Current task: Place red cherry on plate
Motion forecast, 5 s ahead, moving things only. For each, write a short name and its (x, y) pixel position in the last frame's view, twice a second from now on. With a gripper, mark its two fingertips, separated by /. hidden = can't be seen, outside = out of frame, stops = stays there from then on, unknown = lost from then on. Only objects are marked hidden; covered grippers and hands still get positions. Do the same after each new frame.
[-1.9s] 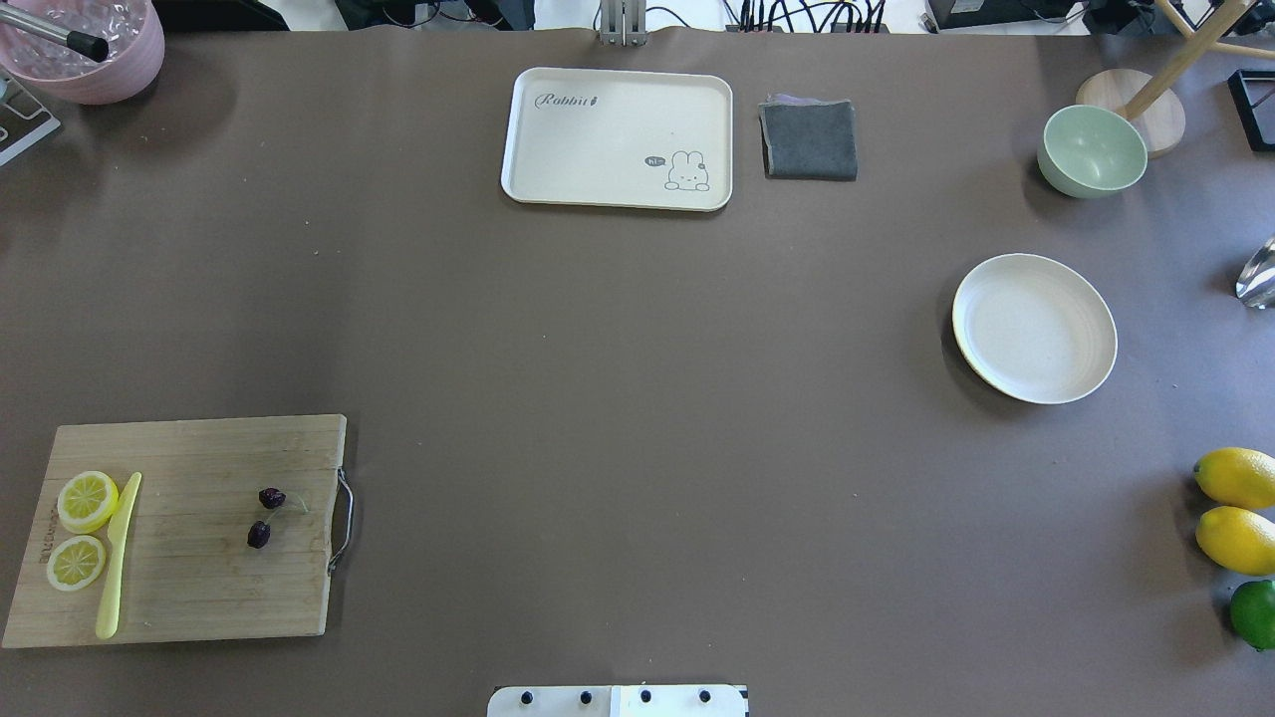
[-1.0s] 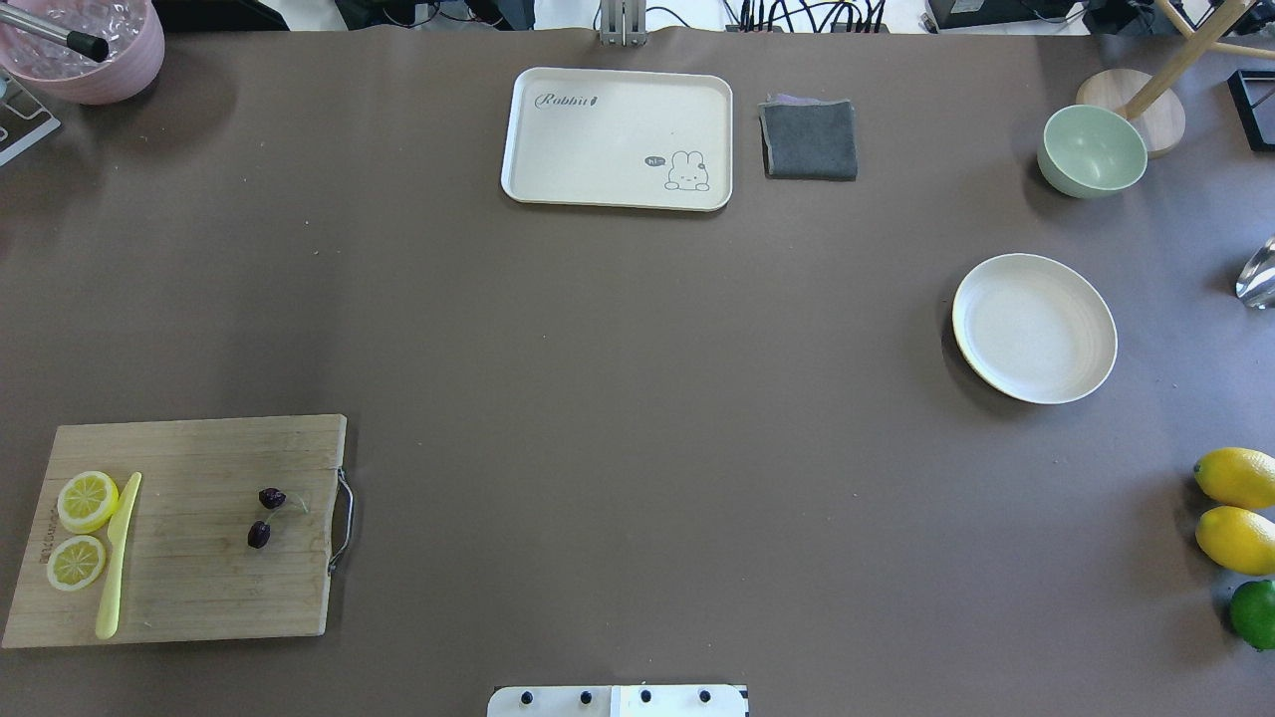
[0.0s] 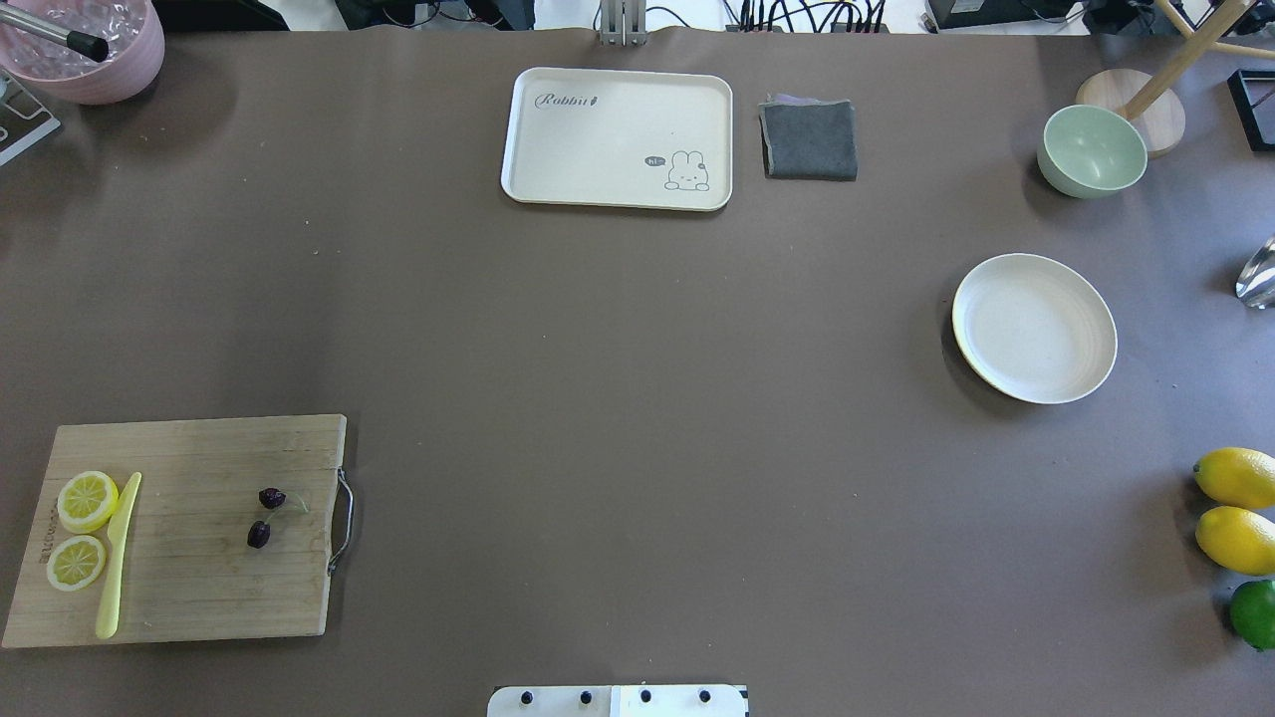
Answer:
round white plate: (1034, 329) (1034, 329) (1034, 329) (1034, 329) (1034, 329) (1034, 329) (1034, 329) (1034, 329) (1034, 329) (1040, 329) (983, 309)
robot's right gripper: outside outside outside outside outside (1190, 316)/(1246, 314) (1105, 299)/(1154, 302) (1086, 316)/(1125, 317) (1089, 324)/(1128, 324) (1099, 330)/(1114, 330) (1063, 312)/(1066, 312)

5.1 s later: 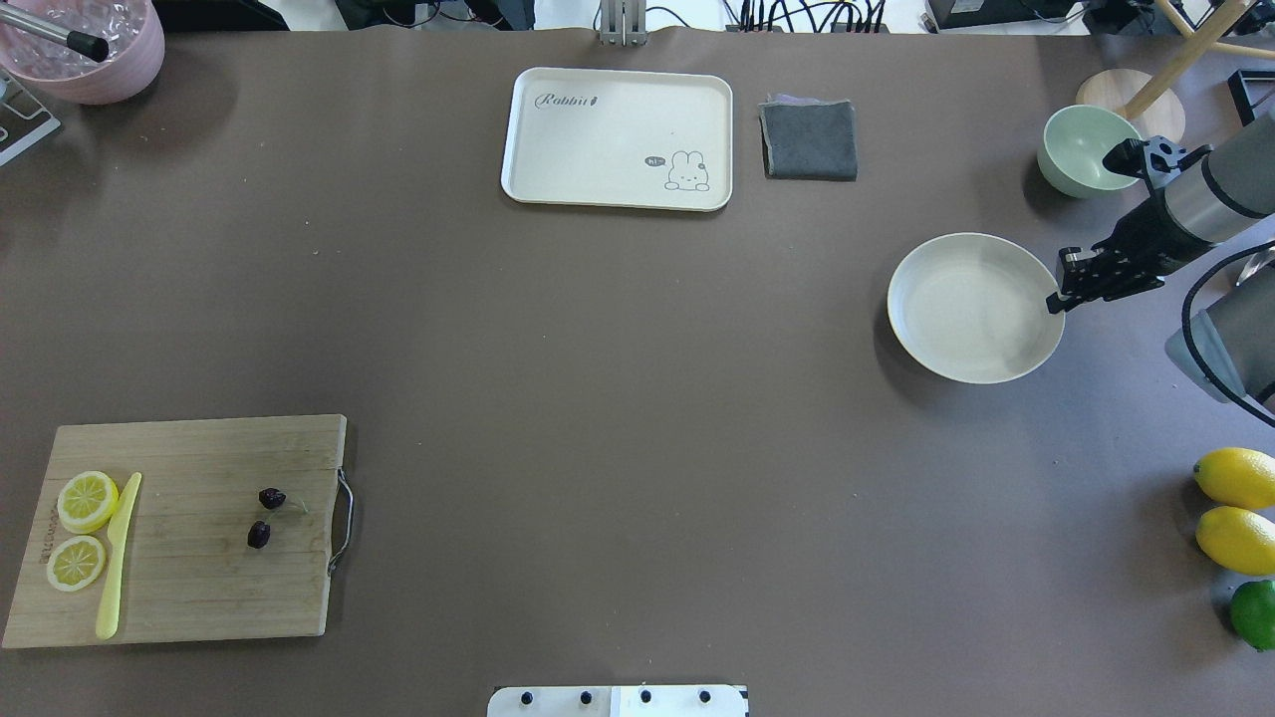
round white plate: (976, 307) (798, 341) (656, 410) (622, 448) (611, 470) stops
pair of dark red cherries: (267, 516) (267, 516) (267, 516) (267, 516) (267, 516) (268, 515) (273, 512) (320, 505) (423, 495) (526, 484) (585, 478)
robot's left gripper: outside (24, 359)/(101, 358) (177, 457)/(254, 451) (235, 491)/(304, 487) (241, 492)/(304, 491) (248, 491)/(302, 490) (262, 491)/(285, 491) (291, 480)/(303, 480) (461, 442)/(474, 441) (542, 443)/(551, 442) (569, 455)/(597, 450)
robot's right gripper: (1052, 311)/(1055, 311) (884, 350)/(888, 351) (741, 423)/(744, 424) (703, 466)/(707, 467) (694, 486)/(697, 487) (692, 488)/(696, 489) (687, 444)/(723, 455) (754, 363)/(822, 392) (908, 318)/(975, 335) (1002, 326)/(1070, 334) (1021, 326)/(1089, 334)

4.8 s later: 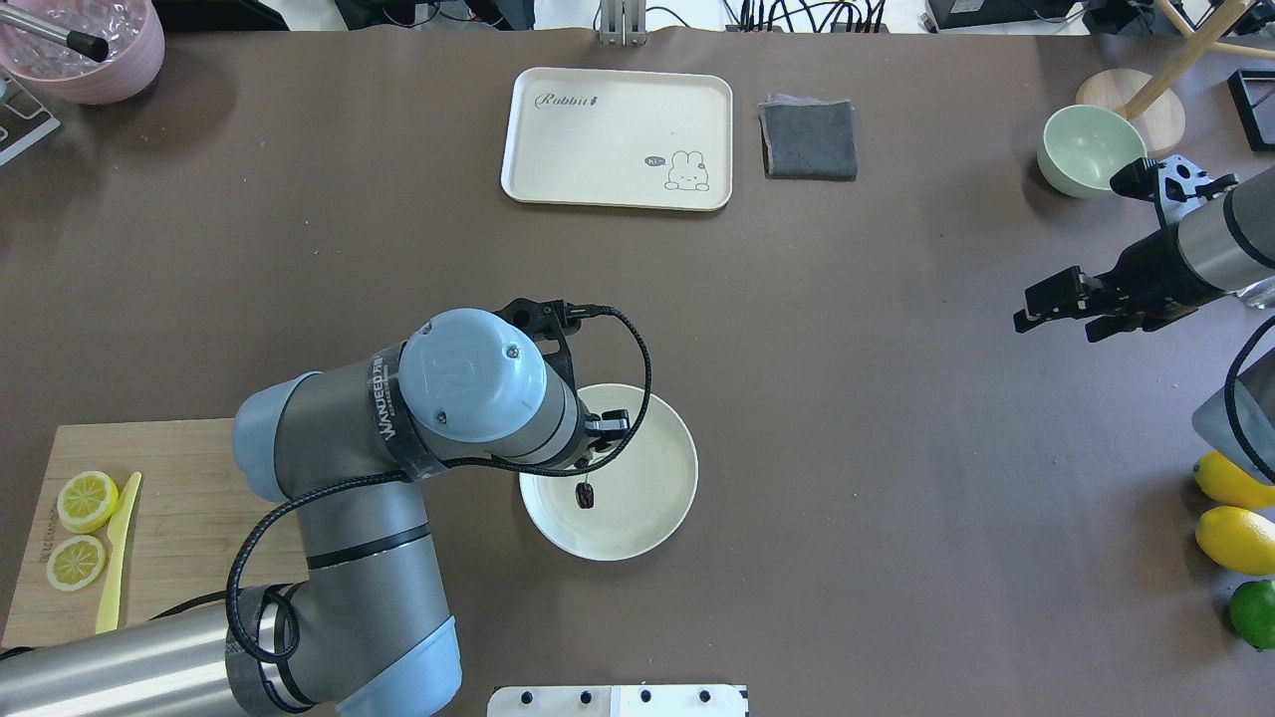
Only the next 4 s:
robot's left gripper: (572, 452)/(582, 450) (535, 443)/(599, 431) (310, 357)/(397, 356) (9, 277)/(93, 308) outside outside outside outside outside
robot's right gripper: (1014, 326)/(1081, 334) (1045, 327)/(1114, 335) (1149, 327)/(1219, 327) outside outside outside outside outside outside

